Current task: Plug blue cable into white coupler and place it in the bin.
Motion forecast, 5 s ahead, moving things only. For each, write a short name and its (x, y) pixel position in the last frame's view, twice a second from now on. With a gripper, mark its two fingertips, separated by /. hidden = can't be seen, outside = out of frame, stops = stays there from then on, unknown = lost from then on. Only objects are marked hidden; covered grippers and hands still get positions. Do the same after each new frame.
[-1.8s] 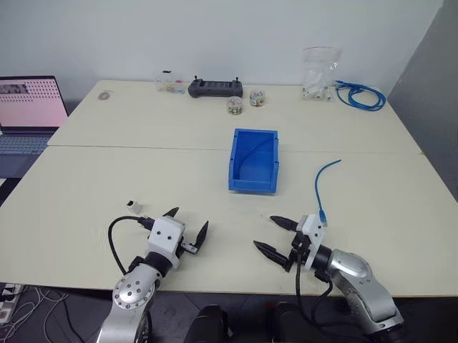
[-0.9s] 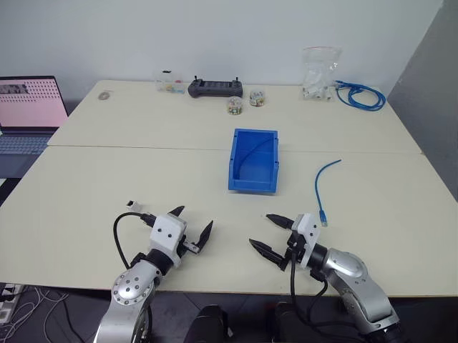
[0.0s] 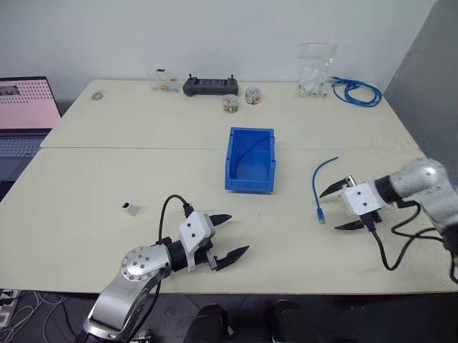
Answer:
short blue network cable: (314, 186) (311, 185) (308, 184) (308, 184) (308, 184) (311, 183) (307, 206) (283, 225) (274, 227) stops
white coupler: (130, 209) (126, 210) (124, 211) (124, 211) (124, 211) (121, 213) (121, 211) stops
left gripper: (232, 217)/(250, 246) (235, 212)/(252, 243) (238, 210)/(254, 241) (237, 209)/(254, 240) (236, 209)/(253, 239) (235, 210)/(252, 240) (211, 218)/(227, 247) (196, 227)/(211, 256) (190, 218)/(206, 245) (203, 214)/(216, 242) (217, 215)/(222, 235)
right gripper: (319, 197)/(334, 228) (319, 202)/(336, 221) (319, 203)/(336, 216) (310, 201)/(331, 215) (301, 201)/(321, 212) (304, 203)/(313, 208) (278, 221)/(282, 225) (241, 224)/(241, 230) (234, 203)/(232, 227) (264, 224)/(259, 257) (274, 224)/(267, 258)

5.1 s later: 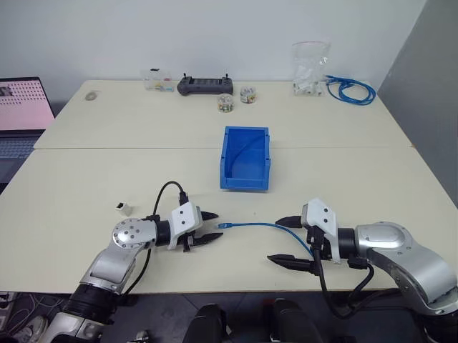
short blue network cable: (271, 226) (273, 225) (318, 182) (332, 150) (338, 138) (341, 138) (336, 138) (333, 140) (329, 144) (327, 141) (331, 139)
left gripper: (219, 216)/(223, 233) (225, 225)/(225, 231) (253, 202)/(255, 207) (257, 192)/(258, 195) (259, 191)/(260, 193) (260, 193)/(262, 196) (258, 190)/(260, 195) (232, 205)/(241, 221) (163, 212)/(195, 212) (123, 208)/(157, 202) (113, 215)/(140, 193)
right gripper: (275, 223)/(267, 257) (274, 225)/(269, 262) (278, 227)/(271, 263) (269, 187)/(261, 207) (259, 178)/(255, 188) (259, 179)/(257, 184) (256, 181)/(254, 185) (261, 179)/(259, 182) (262, 181)/(260, 184) (261, 180)/(260, 184) (266, 180)/(265, 184)

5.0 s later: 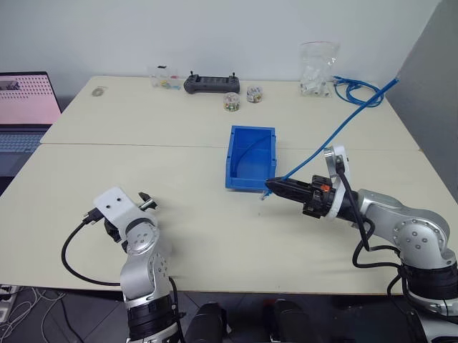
short blue network cable: (331, 139) (331, 139) (330, 149) (329, 161) (294, 193) (278, 204) (275, 208) (272, 212) (272, 217) (270, 220) (268, 223)
white coupler: hidden hidden hidden (223, 220) (245, 241) (248, 241) (248, 241) (248, 242) (247, 243) (246, 245) (245, 247)
left gripper: (113, 215)/(140, 193) (125, 209)/(134, 201) (162, 207)/(172, 206) (220, 217)/(229, 224) (248, 237)/(251, 250) (248, 237)/(252, 250) (248, 237)/(252, 250) (248, 238)/(252, 251) stops
right gripper: (266, 180)/(265, 184) (268, 181)/(266, 184) (269, 189)/(267, 192) (272, 198)/(270, 202) (257, 217)/(255, 222) (247, 227)/(245, 232) (246, 228)/(245, 234) (244, 230)/(244, 235) (243, 233)/(243, 238) (242, 236)/(243, 242) (241, 239)/(242, 244)

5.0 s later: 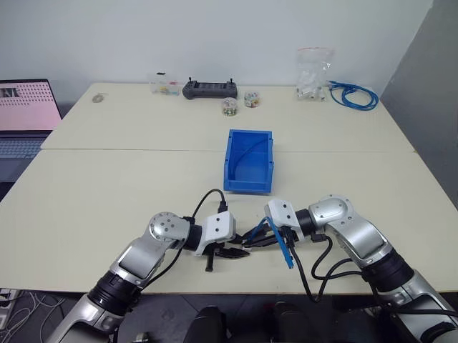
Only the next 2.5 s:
short blue network cable: (268, 223) (267, 165) (267, 108) (228, 125) (228, 136) (234, 140)
white coupler: (245, 247) (244, 202) (243, 158) (248, 165) (253, 170) (256, 171)
left gripper: (246, 241)/(250, 254) (233, 213)/(242, 235) (220, 186)/(233, 217) (215, 160)/(234, 185) (191, 150)/(215, 170) (175, 146)/(201, 164)
right gripper: (241, 239)/(242, 244) (241, 188)/(241, 193) (241, 136)/(240, 141) (236, 123)/(231, 142) (262, 129)/(254, 152) (281, 134)/(272, 159)

